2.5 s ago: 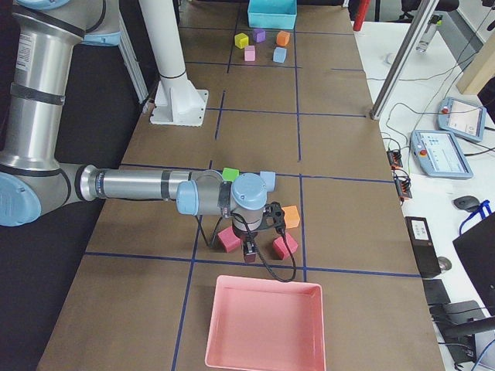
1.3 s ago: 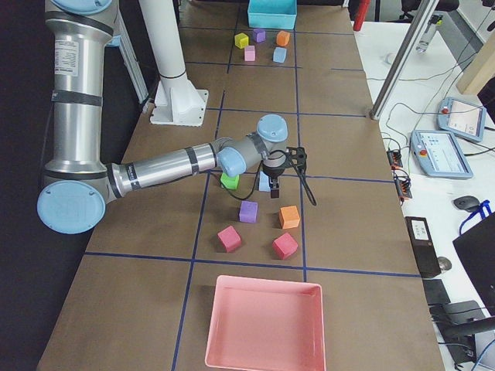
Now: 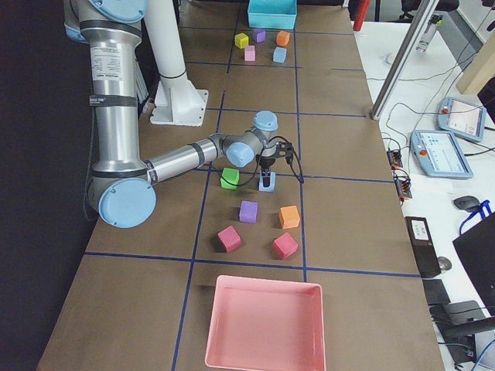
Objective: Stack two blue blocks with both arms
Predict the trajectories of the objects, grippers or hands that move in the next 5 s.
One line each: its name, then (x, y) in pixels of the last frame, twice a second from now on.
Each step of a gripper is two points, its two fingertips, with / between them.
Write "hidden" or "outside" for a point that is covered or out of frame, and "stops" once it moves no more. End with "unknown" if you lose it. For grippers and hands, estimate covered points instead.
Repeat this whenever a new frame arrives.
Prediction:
light blue block: (267, 182) (267, 182) (269, 177) (274, 163) (281, 128) (283, 110) (280, 107) (279, 105) hidden hidden hidden
left gripper: (266, 185)/(265, 175) (266, 189)/(266, 179) (268, 185)/(268, 175) (272, 169)/(273, 161) (278, 133)/(280, 126) (280, 114)/(282, 107) (279, 109)/(280, 102) (286, 111)/(287, 105) (299, 137)/(304, 131) (310, 163)/(317, 158) (289, 203)/(291, 194)

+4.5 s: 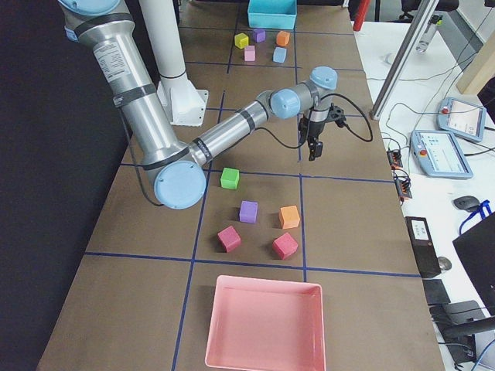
light blue block: (279, 55) (279, 55) (279, 55) (279, 55) (279, 55) (280, 55) (282, 55) (284, 55) (284, 66) (283, 82) (282, 91)
left gripper: (312, 160)/(319, 155) (291, 200)/(293, 191) (270, 240)/(267, 228) (259, 260)/(254, 247) stops
right gripper: outside outside outside (278, 40)/(279, 36) (277, 49)/(279, 44) (278, 54)/(279, 49) (281, 56)/(282, 51) (284, 58)/(284, 52) (284, 70)/(284, 64) (283, 87)/(283, 80) (282, 96)/(282, 90)

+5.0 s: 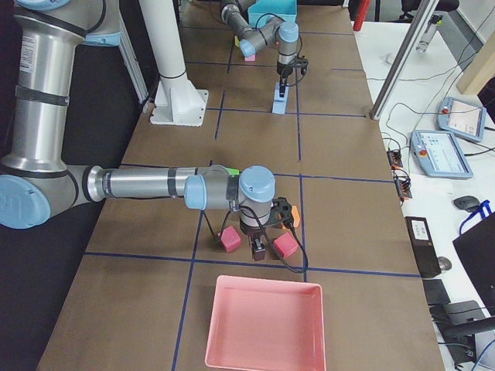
right gripper: (282, 97)/(282, 90) (285, 89)/(286, 82) (288, 81)/(289, 75) (290, 77)/(291, 71) outside outside outside outside outside outside outside

